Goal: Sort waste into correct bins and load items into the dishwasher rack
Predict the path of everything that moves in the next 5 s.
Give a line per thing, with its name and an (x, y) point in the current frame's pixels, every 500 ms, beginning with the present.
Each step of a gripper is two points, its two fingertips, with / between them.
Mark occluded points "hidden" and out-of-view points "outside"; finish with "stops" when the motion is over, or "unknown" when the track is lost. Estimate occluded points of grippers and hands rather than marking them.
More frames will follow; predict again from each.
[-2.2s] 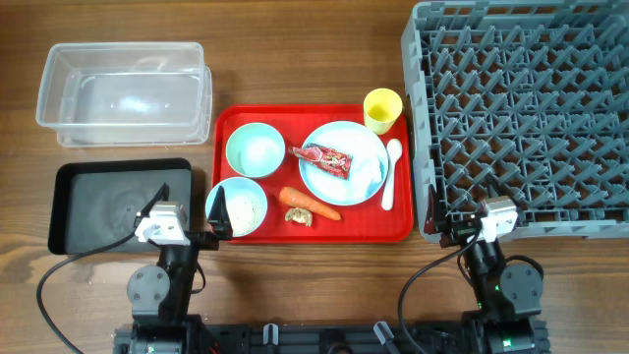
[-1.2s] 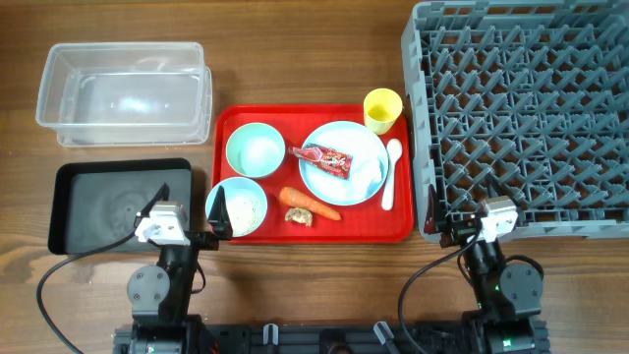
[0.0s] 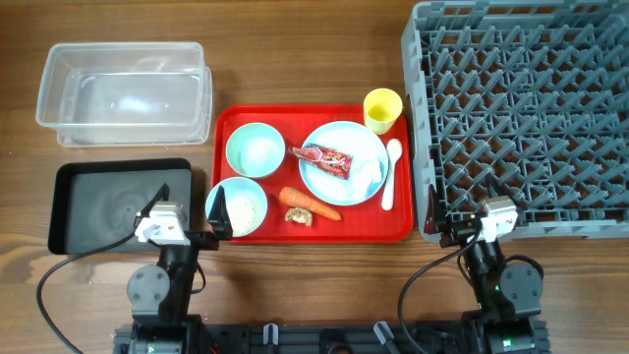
robot's left gripper: (168, 186)/(219, 188) (168, 186)/(219, 188) (168, 186)/(219, 188) (170, 188)/(218, 187) (171, 172)/(218, 163) (232, 143)/(280, 137) (275, 152)/(320, 145) (288, 167)/(330, 155) (294, 162)/(328, 151) (301, 161)/(320, 154) (306, 156)/(308, 155)
robot's right gripper: (432, 184)/(485, 175) (432, 184)/(485, 175) (432, 184)/(485, 175) (432, 184)/(484, 177) (438, 166)/(493, 160) (430, 160)/(484, 156) stops

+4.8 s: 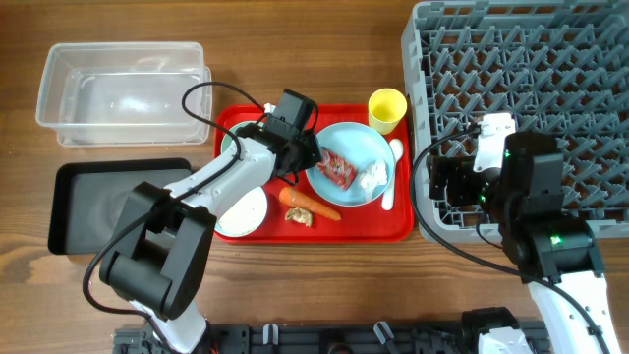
red candy wrapper: (331, 165) (320, 169) (247, 145) (173, 120) hidden (158, 115) stops
crumpled white napkin: (372, 178) (372, 178) (372, 178) (372, 178) (372, 178) (373, 178) (349, 154) (284, 98) (227, 100) (172, 117) (150, 124)
robot's left gripper: (307, 157)/(311, 156) (302, 146)/(302, 146) (190, 71)/(190, 71) (126, 84)/(138, 71) (268, 129)/(290, 122) (343, 168)/(370, 172) (365, 182)/(366, 182) (302, 128)/(303, 128) (152, 84)/(161, 78) (182, 84)/(201, 73) (311, 95)/(334, 95)
robot's right gripper: (430, 161)/(483, 157) (430, 161)/(483, 157) (430, 161)/(483, 157) (430, 161)/(483, 157) (430, 161)/(483, 157) (434, 160)/(489, 160) (435, 160)/(490, 160) (436, 160)/(490, 161) (434, 161)/(488, 161) (434, 161)/(488, 162) (440, 159)/(495, 163)

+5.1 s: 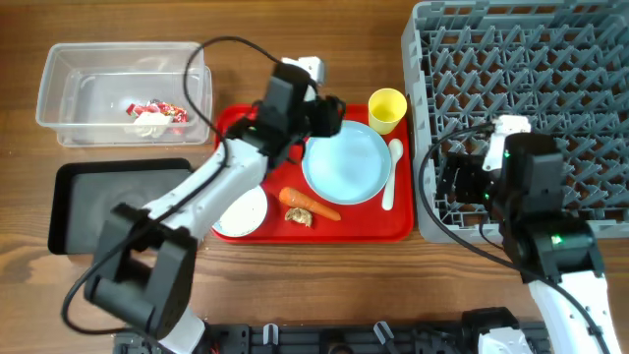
yellow cup: (387, 110) (387, 110) (387, 110) (387, 110) (384, 111) (358, 101) (338, 79) (364, 92) (384, 105) (387, 103) (391, 101)
robot's left gripper: (322, 105)/(345, 106) (319, 74)/(366, 78) (325, 95)/(369, 98) (353, 95)/(389, 100) (368, 108)/(369, 108) (335, 99)/(335, 99) (313, 83)/(313, 82) (351, 100)/(352, 100) (364, 108)/(364, 108) (365, 108)/(365, 108) (343, 110)/(353, 107)
robot's right gripper: (445, 158)/(500, 163) (462, 158)/(517, 170) (462, 161)/(517, 174) (461, 163)/(516, 175) (461, 163)/(516, 175) (459, 156)/(513, 168) (393, 141)/(431, 132) (374, 137)/(395, 109) (375, 133)/(391, 103) (378, 129)/(390, 106) (384, 120)/(401, 106)

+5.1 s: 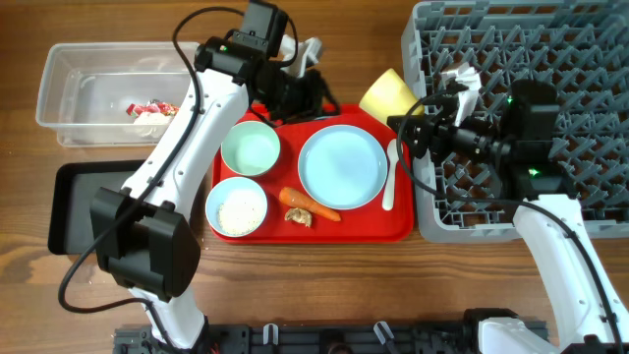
yellow cup: (391, 100) (480, 125) (581, 151) (566, 169) stops
robot's left gripper: (326, 115)/(338, 112) (232, 134)/(243, 134) (205, 132)/(217, 130) (205, 131)/(217, 129) (202, 132)/(221, 129) (188, 133)/(210, 127) (132, 138)/(177, 114) stops
robot's right gripper: (387, 118)/(407, 107) (485, 118)/(518, 126) (569, 153)/(599, 174) (557, 141)/(599, 176) (538, 114)/(575, 141) (403, 128)/(446, 121) (369, 165)/(407, 163) (374, 174)/(403, 175) (378, 173)/(393, 174) (381, 174)/(390, 175) (383, 173)/(383, 173)

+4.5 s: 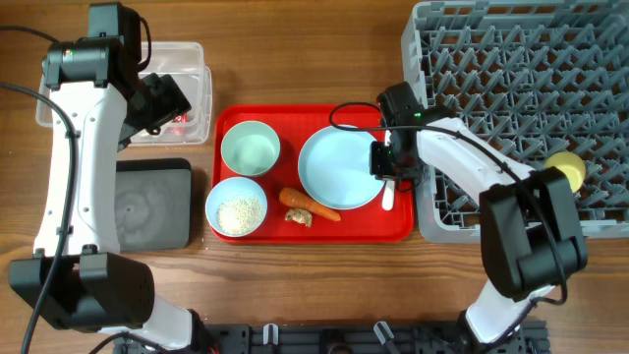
light blue plate: (342, 167) (340, 169) (356, 123) (497, 54) (608, 46) hidden hidden hidden hidden (611, 85) (611, 85)
robot's right gripper: (381, 174)/(390, 175) (383, 173)/(383, 173) (394, 132)/(395, 132) (550, 60)/(551, 60) outside outside outside outside outside (570, 88)/(615, 88) (463, 85)/(504, 81)

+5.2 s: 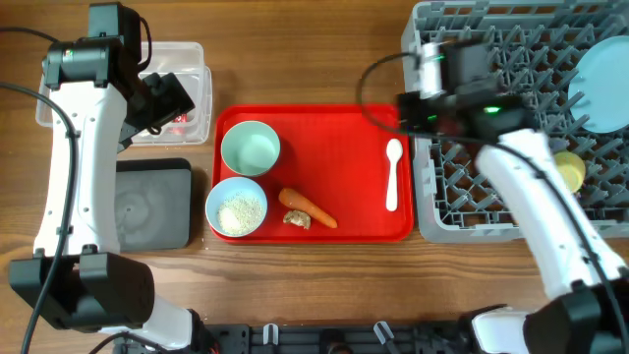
white plastic spoon: (393, 174) (393, 174) (393, 174) (392, 175) (391, 175) (390, 176) (388, 174) (385, 172) (382, 159) hidden hidden
robot's right gripper: (401, 110)/(439, 103) (357, 151)/(391, 152) (369, 148)/(402, 150) (371, 149)/(404, 151) (358, 154)/(393, 156) (366, 156)/(392, 152) (372, 159)/(387, 156) (369, 152)/(383, 150) (365, 141)/(381, 139) (425, 111)/(442, 112) (440, 124)/(460, 125)

